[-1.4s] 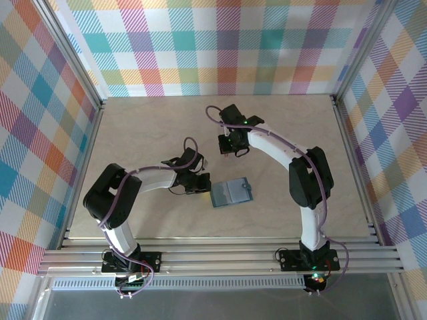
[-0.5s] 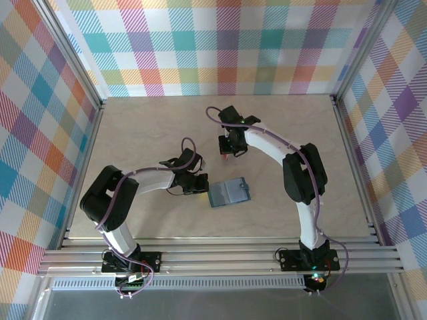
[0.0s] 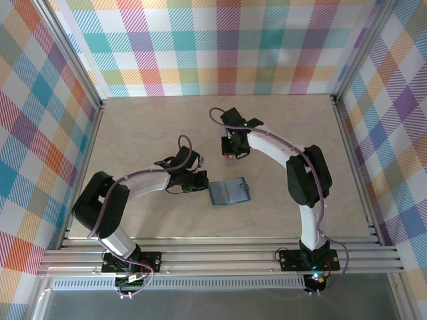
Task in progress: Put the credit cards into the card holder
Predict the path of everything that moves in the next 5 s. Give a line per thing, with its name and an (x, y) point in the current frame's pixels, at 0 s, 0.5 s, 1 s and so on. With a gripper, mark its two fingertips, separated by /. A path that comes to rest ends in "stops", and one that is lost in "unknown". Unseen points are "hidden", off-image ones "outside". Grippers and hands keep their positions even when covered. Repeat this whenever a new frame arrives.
robot's left gripper: (206, 186)/(207, 186) (206, 186)/(206, 186) (207, 185)/(207, 185) (203, 179)/(206, 178) (216, 164)/(216, 164) (219, 159)/(219, 158) (224, 157)/(224, 157) (226, 157)/(227, 157) stops
robot's right gripper: (231, 151)/(231, 151) (232, 150)/(232, 150) (231, 154)/(231, 154) (226, 156)/(229, 156) stops

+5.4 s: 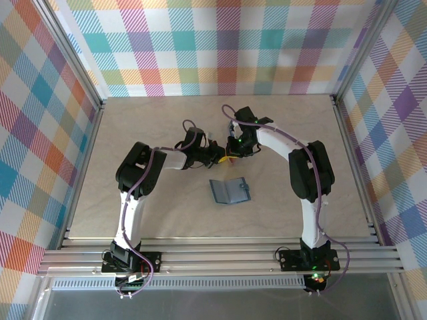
white and red credit card: (232, 153) (232, 153) (232, 151) (232, 150) (231, 152) (231, 153) (231, 151) (231, 148) (234, 145) (236, 150) (234, 165)
robot's left gripper: (228, 157)/(228, 156) (229, 156)/(229, 156) (229, 156)/(229, 156) (229, 156)/(229, 156) (226, 158)/(228, 157) (223, 160)/(228, 157) (219, 160)/(226, 156) (221, 171)/(224, 170) (214, 189)/(216, 189) (211, 195)/(213, 194) (212, 195)/(213, 195)
robot's right gripper: (227, 156)/(228, 156) (228, 156)/(228, 156) (228, 153)/(228, 153) (232, 151)/(232, 151) (234, 151)/(234, 151) (234, 151)/(234, 151) (234, 150)/(235, 150) (234, 150)/(234, 150) (235, 146)/(236, 146) (240, 154)/(240, 154) (238, 184)/(238, 184)

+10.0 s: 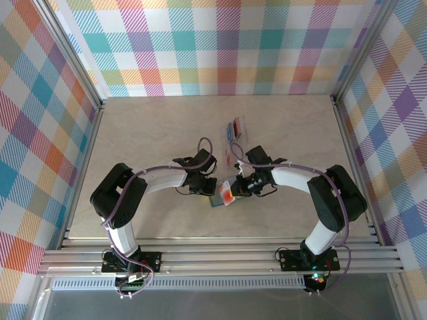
white and red credit card: (227, 193) (225, 190) (224, 190) (220, 191) (218, 192) stops
robot's right gripper: (231, 195)/(231, 195) (230, 191)/(230, 191) (227, 192)/(227, 192) (224, 194)/(224, 194) (222, 196)/(223, 196) (222, 197)/(223, 197) (219, 200)/(222, 201) (223, 197)/(231, 196) (230, 188)/(241, 186) (231, 193)/(241, 190) (231, 187)/(242, 182)

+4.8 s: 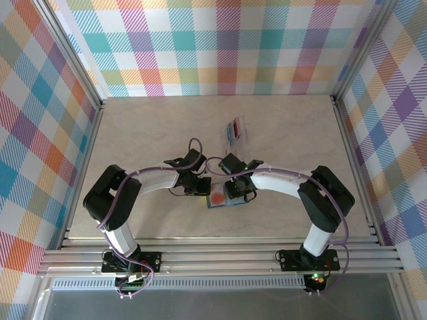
robot's right gripper: (232, 192)/(243, 188) (228, 188)/(239, 183) (229, 191)/(237, 187) (231, 190)/(233, 189) (228, 186)/(231, 185) (218, 193)/(226, 189) (216, 203)/(228, 199) (214, 202)/(226, 198) (208, 202)/(221, 199) stops

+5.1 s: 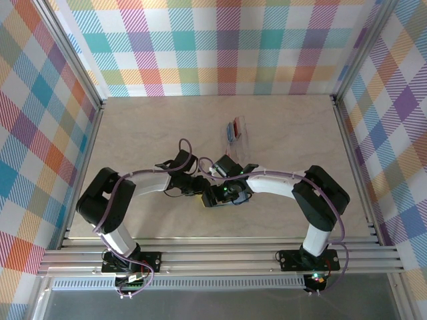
robot's right gripper: (205, 203)/(218, 200) (205, 201)/(218, 197) (218, 161)/(228, 159) (221, 161)/(232, 158) (221, 161)/(232, 157) (222, 161)/(232, 157) (220, 162)/(230, 158) (216, 166)/(225, 162) (216, 165)/(224, 163) (217, 163)/(222, 161) (218, 162)/(227, 159)

